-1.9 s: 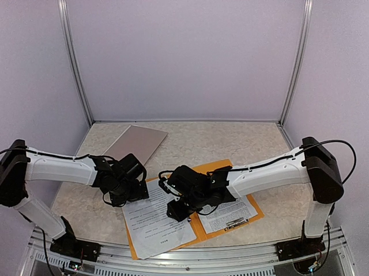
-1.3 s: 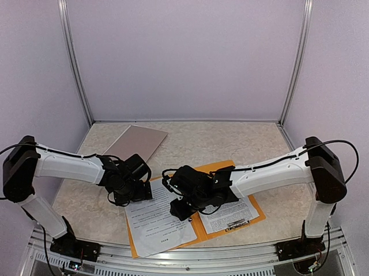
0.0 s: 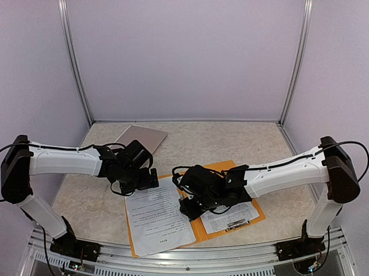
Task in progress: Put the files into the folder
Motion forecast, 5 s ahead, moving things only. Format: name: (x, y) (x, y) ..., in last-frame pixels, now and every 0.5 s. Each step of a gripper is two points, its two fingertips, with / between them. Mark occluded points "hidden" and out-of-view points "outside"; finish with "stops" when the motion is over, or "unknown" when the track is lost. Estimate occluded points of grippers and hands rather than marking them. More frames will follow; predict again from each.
white sheet with dense text: (226, 208) (226, 208) (226, 208) (226, 208) (226, 208) (223, 205) stops
robot's left gripper: (135, 189)/(158, 183) (149, 183)/(169, 177) (150, 184)/(170, 178) (149, 184)/(170, 178) (149, 184)/(170, 178) (149, 184)/(170, 178) (148, 185)/(169, 180) (144, 192)/(165, 186) (144, 195)/(165, 190) (146, 196)/(167, 191) (149, 195)/(170, 190)
robot's right gripper: (181, 211)/(187, 207) (193, 218)/(199, 214) (188, 220)/(194, 216) (186, 221)/(191, 217) (188, 221)/(192, 218) (188, 219)/(191, 218) (188, 218)/(191, 216) (187, 215)/(190, 214) (183, 211)/(186, 209) stops

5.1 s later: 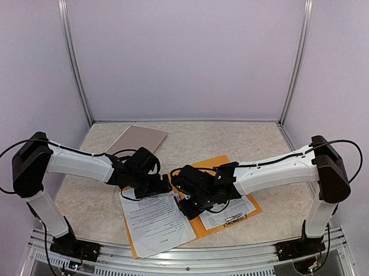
robot's left gripper: (151, 194)/(172, 189) (153, 192)/(173, 188) (154, 191)/(174, 187) (155, 188)/(175, 183) (154, 185)/(174, 181) (149, 181)/(170, 176) (148, 189)/(167, 183) (152, 200)/(172, 194) (154, 205)/(173, 198) stops
robot's right gripper: (184, 211)/(187, 209) (184, 211)/(187, 209) (184, 211)/(187, 209) (184, 211)/(187, 209) (184, 211)/(187, 209) (181, 208)/(185, 205) (188, 213)/(192, 210) (187, 215)/(192, 212) (187, 217)/(194, 213) (185, 219)/(192, 214) (186, 220)/(192, 216)

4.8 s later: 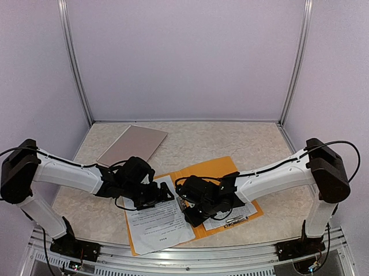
robot's right gripper: (186, 220)/(192, 216) (185, 219)/(190, 216) (186, 217)/(189, 215) (186, 214)/(189, 212) (184, 210)/(187, 208) (183, 204)/(187, 202) (181, 196)/(186, 192) (181, 194)/(190, 187) (183, 188)/(188, 178) (180, 194)/(181, 187) (180, 193)/(181, 189)

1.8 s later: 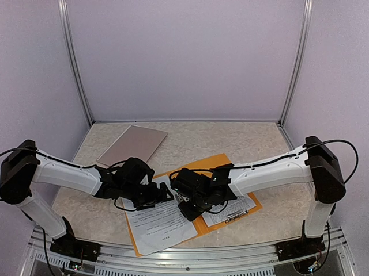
robot's right gripper: (185, 212)/(188, 210) (183, 206)/(187, 204) (181, 197)/(185, 194) (180, 194)/(187, 189) (184, 185)/(191, 177) (179, 191)/(181, 184) (181, 193)/(181, 189) (182, 192)/(183, 189) stops

